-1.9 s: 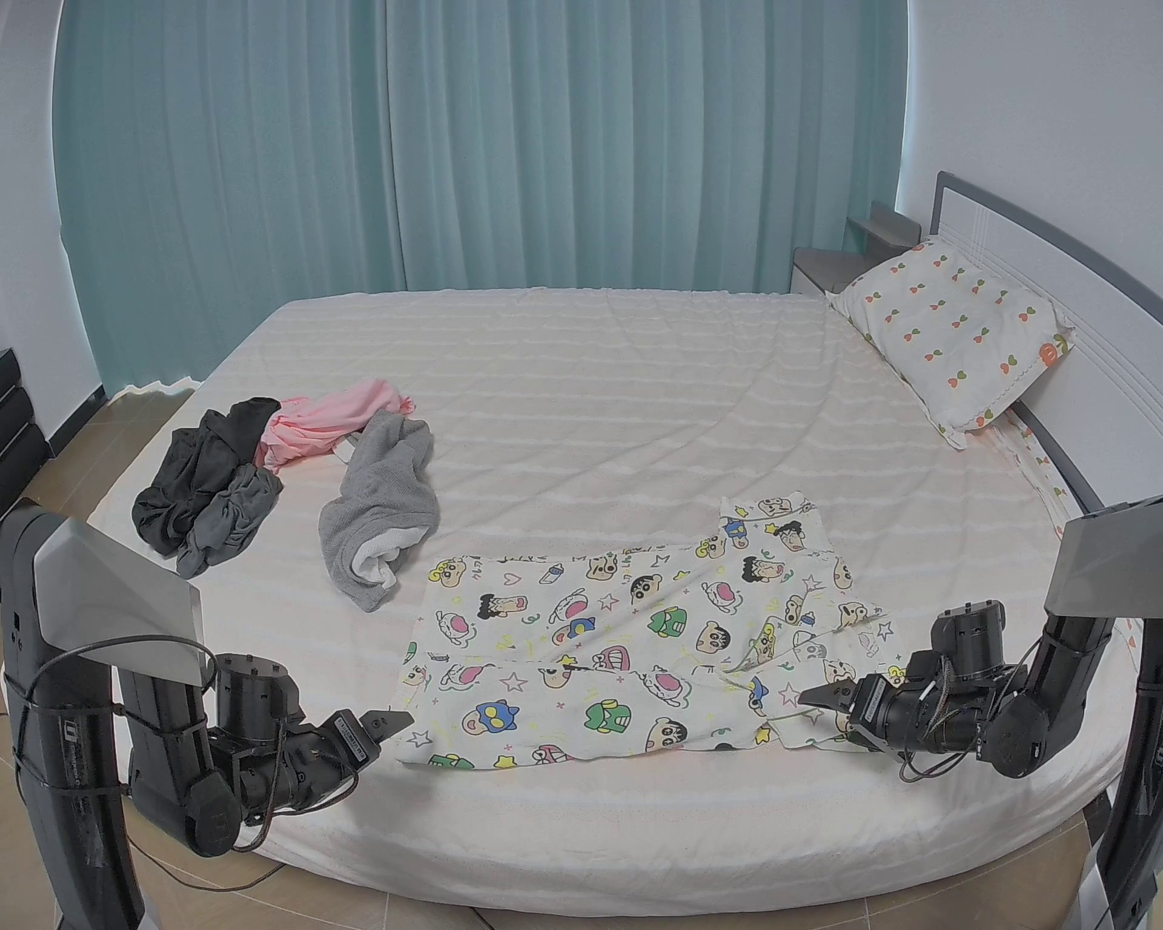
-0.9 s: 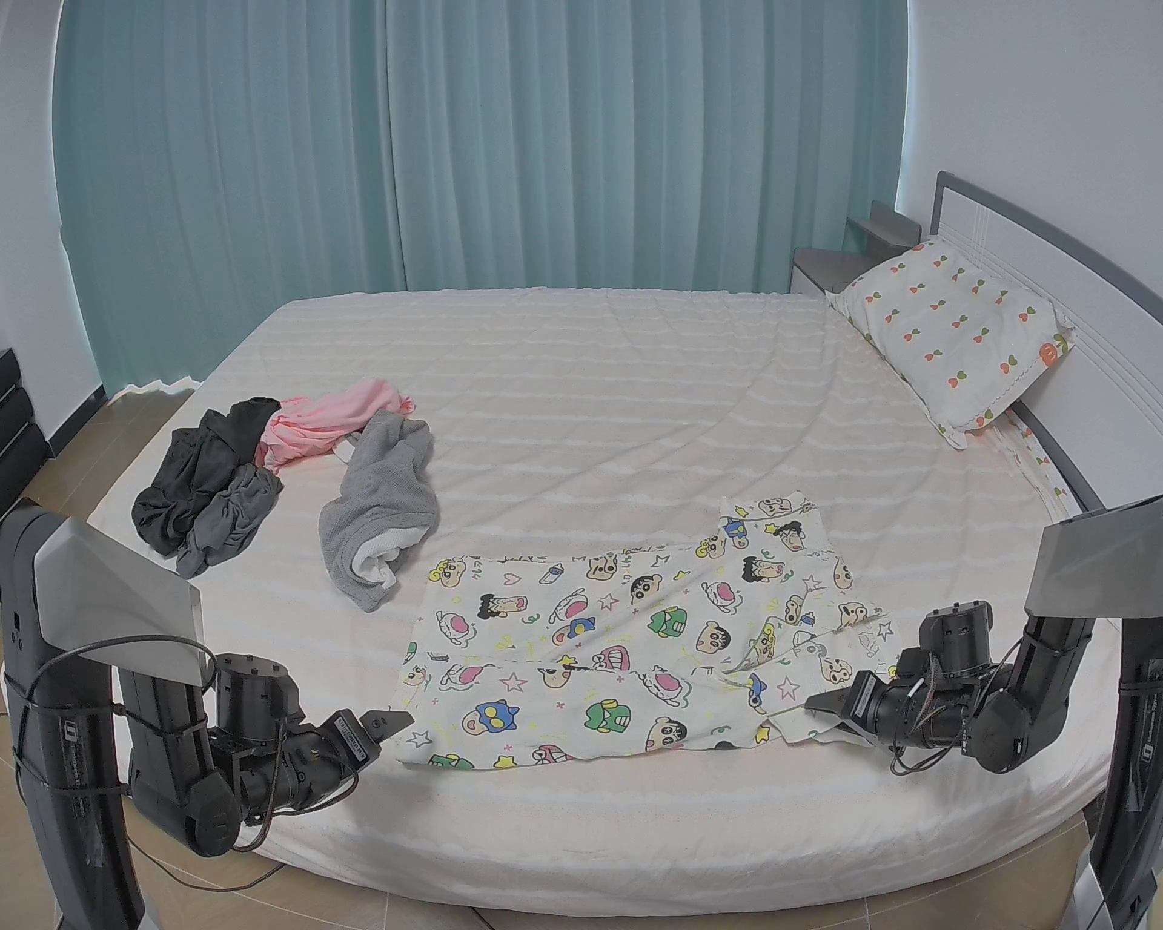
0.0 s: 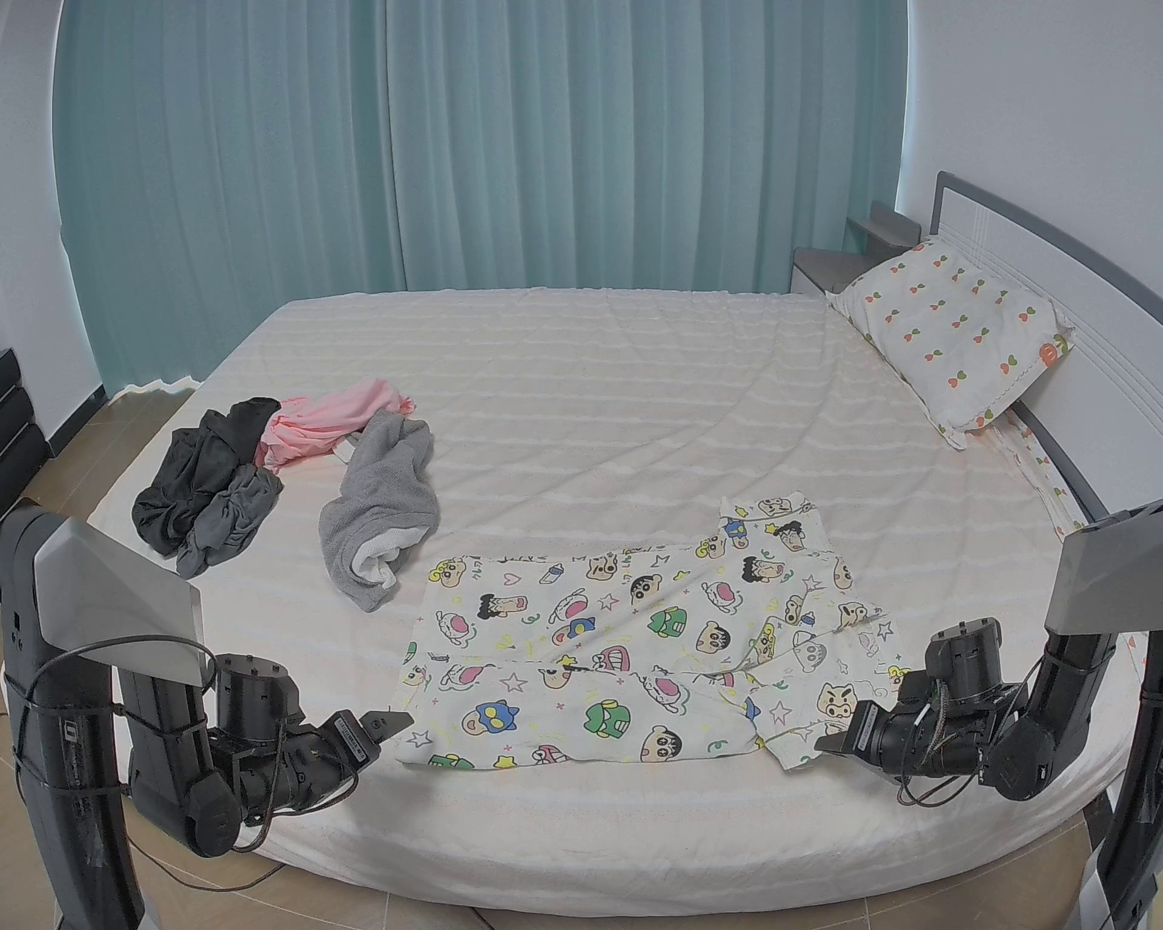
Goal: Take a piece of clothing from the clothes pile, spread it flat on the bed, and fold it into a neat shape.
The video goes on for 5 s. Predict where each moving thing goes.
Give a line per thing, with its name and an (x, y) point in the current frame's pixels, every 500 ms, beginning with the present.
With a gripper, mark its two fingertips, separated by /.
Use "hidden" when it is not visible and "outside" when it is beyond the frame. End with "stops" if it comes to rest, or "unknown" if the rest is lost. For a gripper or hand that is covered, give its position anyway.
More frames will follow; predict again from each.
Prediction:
white cartoon-print shirt: (652, 656) (652, 656) (652, 656) (652, 655) (651, 654) (651, 654) (651, 663) (654, 705) (658, 717) stops
robot's left gripper: (354, 763)/(408, 719) (354, 763)/(408, 720) (354, 763)/(408, 720) (354, 759)/(406, 714) (352, 753)/(401, 707) (350, 732)/(392, 677) (351, 731)/(390, 671) (354, 748)/(404, 703) (375, 770)/(439, 764) (405, 764)/(471, 758) (408, 757)/(468, 751)
robot's right gripper: (818, 746)/(822, 748) (799, 711)/(849, 737) (758, 705)/(808, 723) (724, 676)/(774, 700) (733, 665)/(782, 689) (757, 663)/(805, 688) (766, 656)/(814, 680) (763, 658)/(812, 682) (780, 655)/(828, 679) (809, 654)/(848, 679) (807, 661)/(847, 686)

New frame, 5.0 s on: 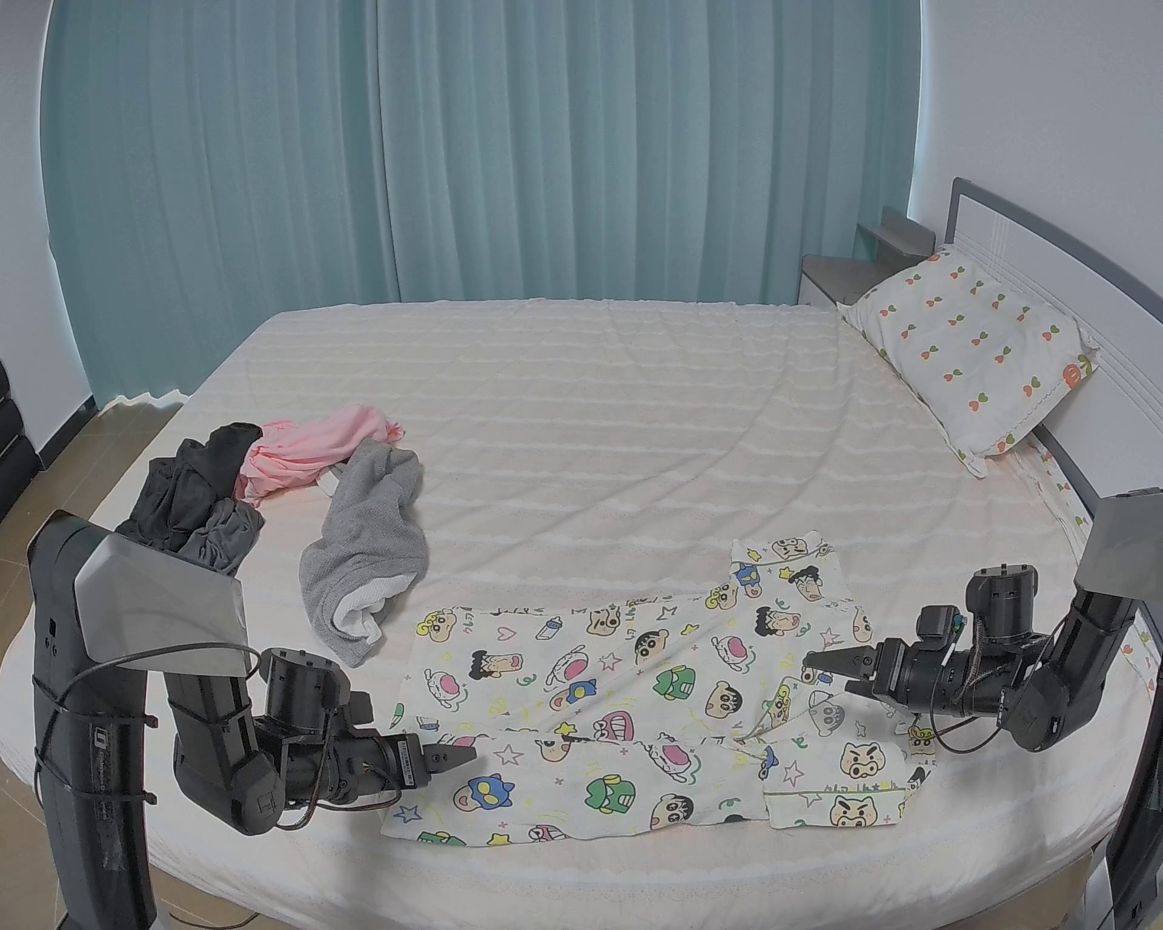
robot's left gripper: (408, 757)/(468, 751) (419, 752)/(422, 751) (401, 783)/(405, 782) (396, 771)/(399, 771) (397, 774)/(400, 773) (398, 775)/(401, 774) (395, 779)/(398, 779) (391, 780)/(394, 780) (396, 767)/(399, 766) (398, 757)/(401, 757) (356, 745)/(428, 727)
robot's right gripper: (807, 661)/(847, 686) (806, 665)/(846, 690) (804, 670)/(845, 695) (830, 700)/(875, 709) (844, 720)/(886, 721) (833, 747)/(874, 737) (849, 743)/(851, 743) (854, 705)/(856, 705) (852, 697)/(854, 697) (856, 705)/(857, 705) (840, 701)/(879, 698)

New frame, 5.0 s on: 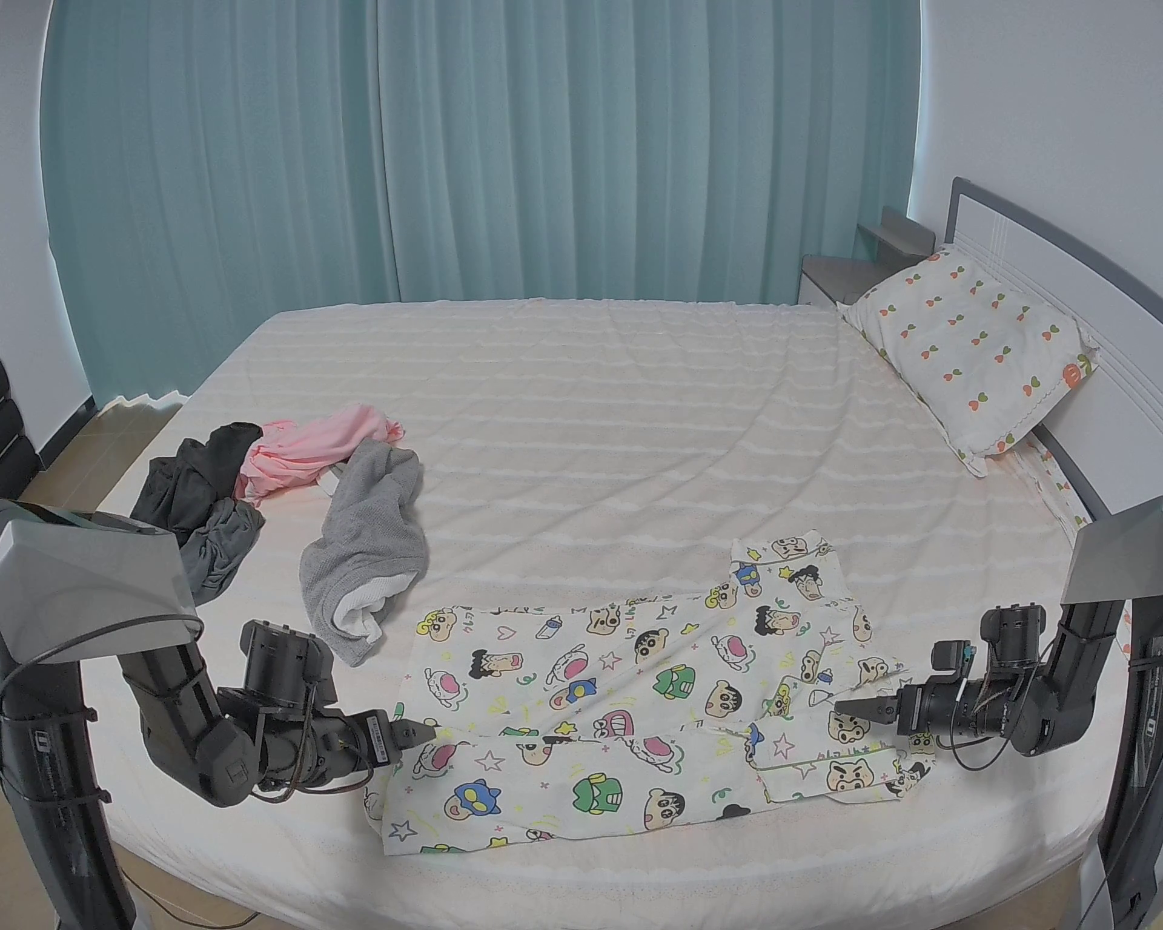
white cartoon-print shirt: (654, 714) (654, 714) (654, 724) (654, 733) (654, 741) (654, 741) (654, 739) stops
robot's left gripper: (356, 745)/(428, 727) (354, 720)/(421, 685) (358, 714)/(423, 675) (369, 658)/(439, 639) (392, 646)/(460, 630) (413, 653)/(482, 638) (447, 639)/(450, 638) (439, 612)/(442, 611) stops
robot's right gripper: (840, 701)/(879, 698) (849, 679)/(887, 681) (849, 679)/(887, 680) (848, 679)/(886, 680) (844, 683)/(883, 683) (842, 684)/(881, 683) (848, 656)/(890, 658) (829, 589)/(873, 600) (808, 571)/(853, 586) (777, 587)/(821, 602) (788, 594)/(790, 595)

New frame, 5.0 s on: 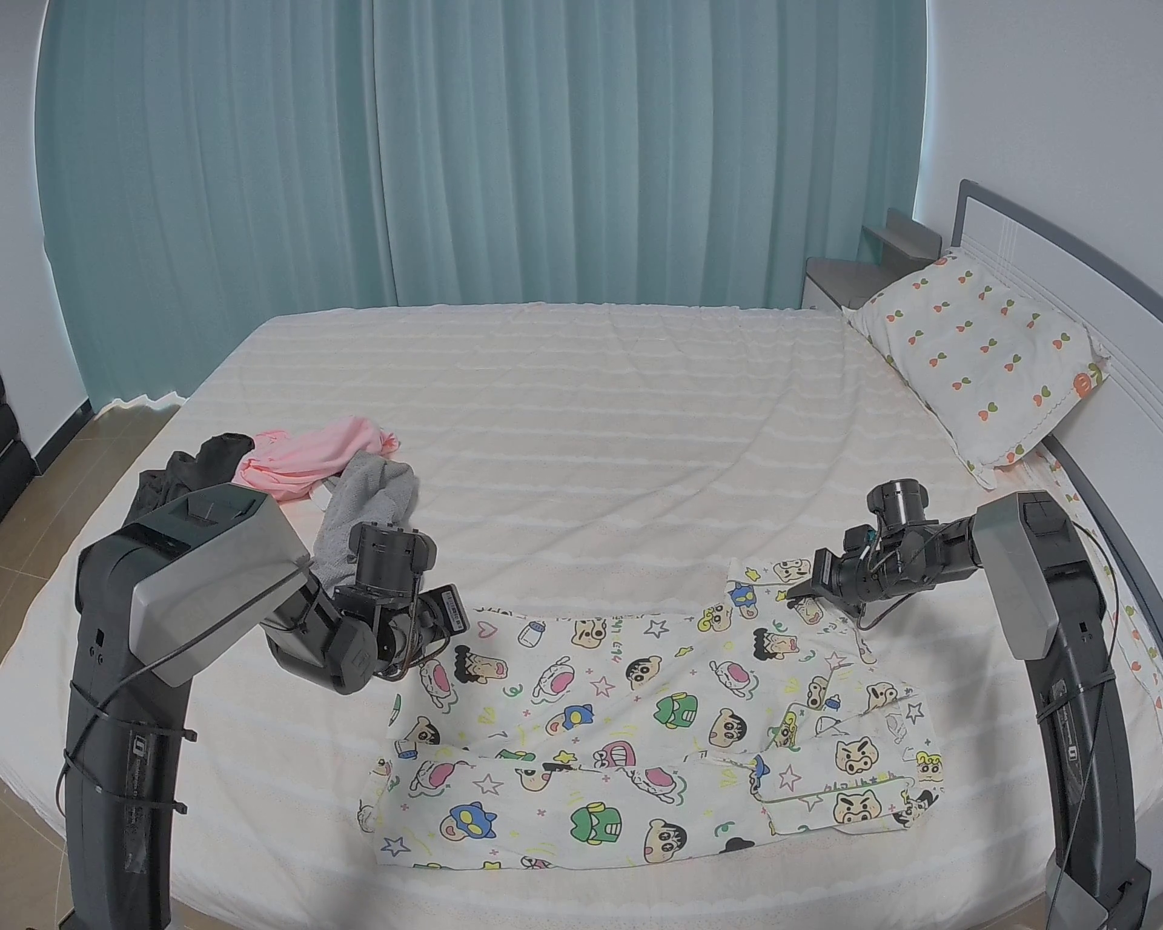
white cartoon-print shirt: (651, 730) (650, 727) (649, 723) (649, 731) (649, 742) (650, 762) (651, 771) stops
robot's left gripper: (434, 611)/(438, 610) (421, 592)/(424, 591) (417, 591)/(421, 591) (410, 609)/(414, 609) (401, 642)/(405, 642) (396, 696)/(400, 696) (397, 739)/(401, 739) (391, 763)/(396, 763) (350, 751)/(432, 759) (312, 741)/(393, 743) (299, 756)/(365, 727)
robot's right gripper: (788, 594)/(790, 595) (805, 558)/(807, 560) (809, 562)/(811, 563) (825, 589)/(826, 590) (841, 629)/(842, 629) (847, 678)/(848, 678) (853, 710)/(855, 710) (862, 724)/(864, 723) (849, 728)/(895, 710) (858, 692)/(902, 682) (797, 690)/(844, 686)

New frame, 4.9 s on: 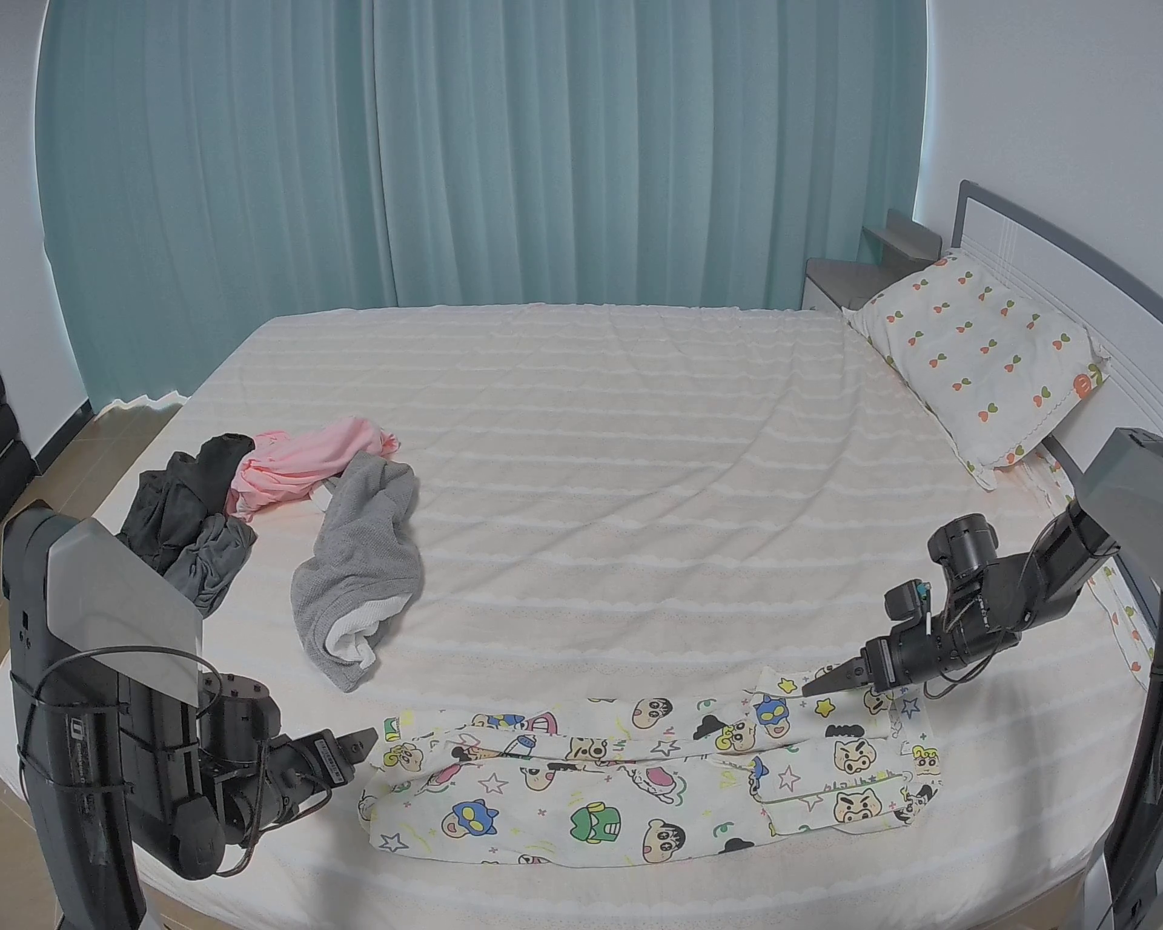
robot's left gripper: (299, 756)/(368, 731) (308, 758)/(366, 717) (338, 749)/(394, 705) (363, 722)/(419, 670) (377, 717)/(440, 673) (378, 746)/(452, 716) (386, 737)/(424, 721) (399, 731)/(402, 730) (385, 694)/(387, 693) (365, 750)/(401, 730) (370, 749)/(432, 700)
robot's right gripper: (801, 690)/(846, 683) (827, 704)/(873, 705) (874, 698)/(901, 705) (883, 702)/(906, 711) (883, 706)/(906, 715) (883, 707)/(906, 715) (883, 711)/(905, 718) (882, 714)/(905, 720) stops

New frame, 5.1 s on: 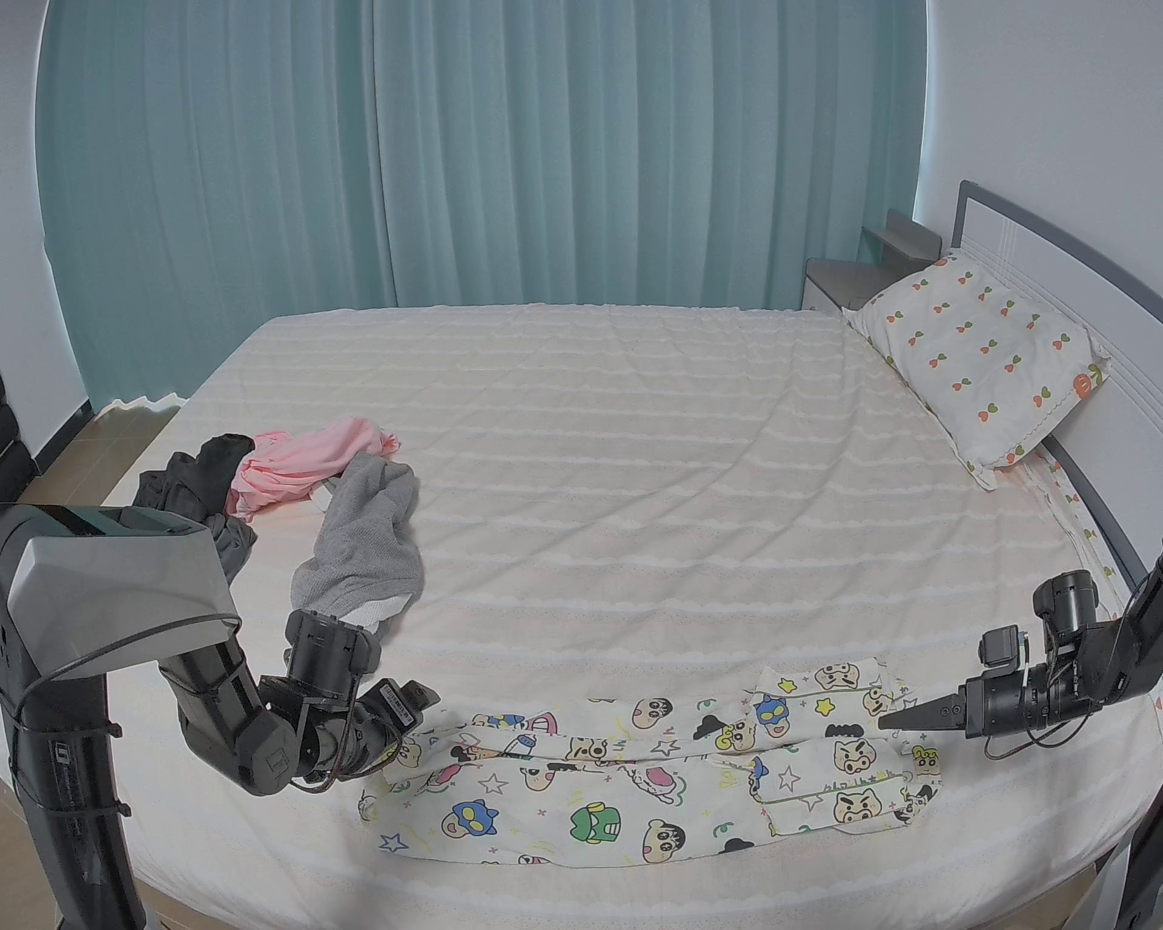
robot's left gripper: (373, 748)/(434, 699) (381, 754)/(445, 708) (391, 721)/(394, 719) (383, 673)/(386, 671) (395, 645)/(398, 644) (395, 610)/(399, 609) (405, 587)/(409, 587) (403, 576)/(407, 577) (382, 668)/(386, 669) (379, 746)/(382, 747) (359, 767)/(394, 782)

